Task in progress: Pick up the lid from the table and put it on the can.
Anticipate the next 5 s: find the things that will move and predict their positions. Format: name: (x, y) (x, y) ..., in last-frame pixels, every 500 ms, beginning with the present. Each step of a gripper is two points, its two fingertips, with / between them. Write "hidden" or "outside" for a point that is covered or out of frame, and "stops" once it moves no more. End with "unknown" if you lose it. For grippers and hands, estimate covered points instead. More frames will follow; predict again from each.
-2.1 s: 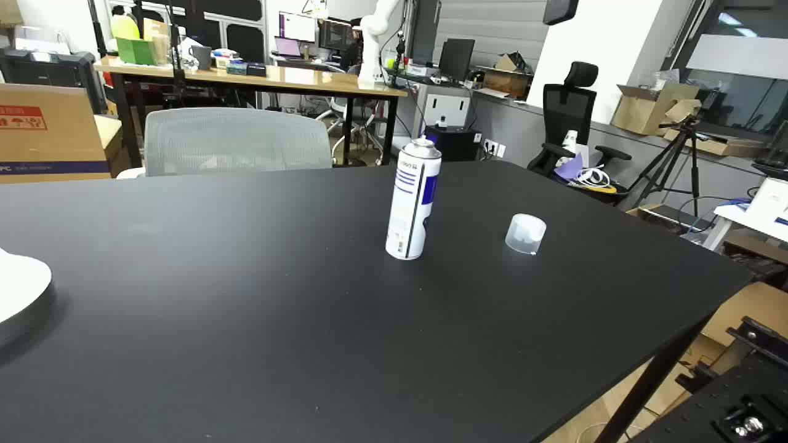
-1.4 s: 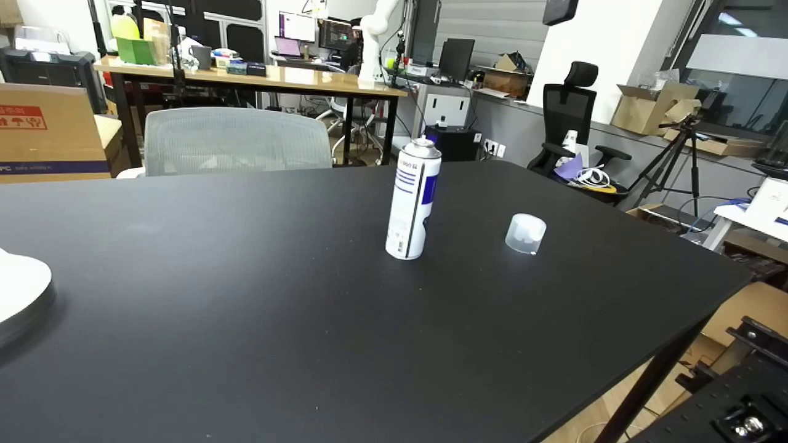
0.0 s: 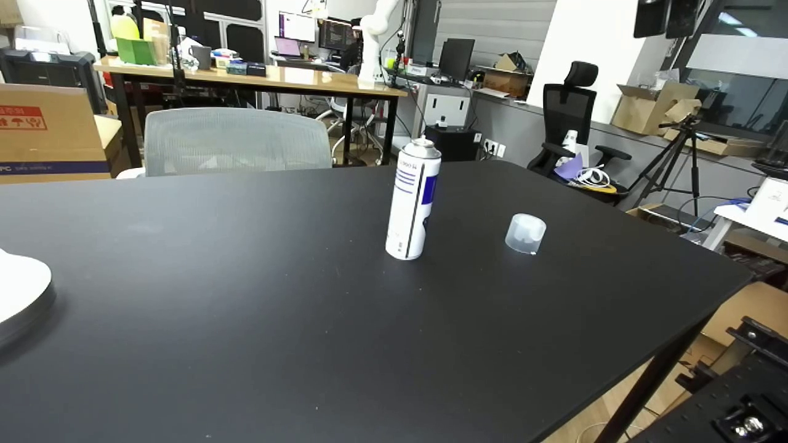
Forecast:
black two-finger gripper: (646, 36)/(678, 36) (608, 56)/(641, 46) (623, 100)/(645, 78) (621, 102)/(638, 81) (604, 126)/(622, 114) (596, 167)/(610, 152) (585, 195)/(601, 178) (574, 219)/(593, 201) (550, 229)/(570, 212) (524, 235)/(543, 220) (516, 233)/(533, 219)

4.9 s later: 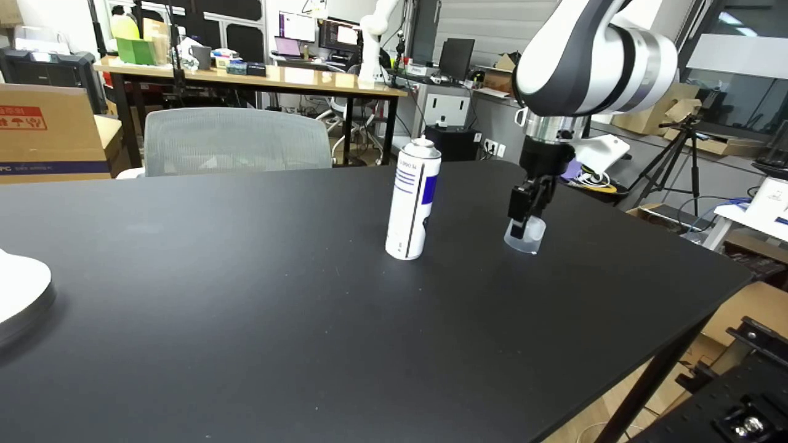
translucent plastic lid: (524, 235) (522, 205) (488, 134) (458, 110) (450, 110) (436, 100) (432, 86) (434, 97) (433, 112) (428, 122) (425, 130)
black two-finger gripper: (516, 236)/(533, 223) (515, 206)/(531, 194) (479, 134)/(496, 124) (448, 111)/(466, 100) (442, 112)/(457, 101) (430, 103)/(444, 93) (426, 87)/(440, 79) (428, 100)/(442, 90) (427, 115)/(439, 104) (423, 127)/(435, 116) (420, 135)/(433, 123)

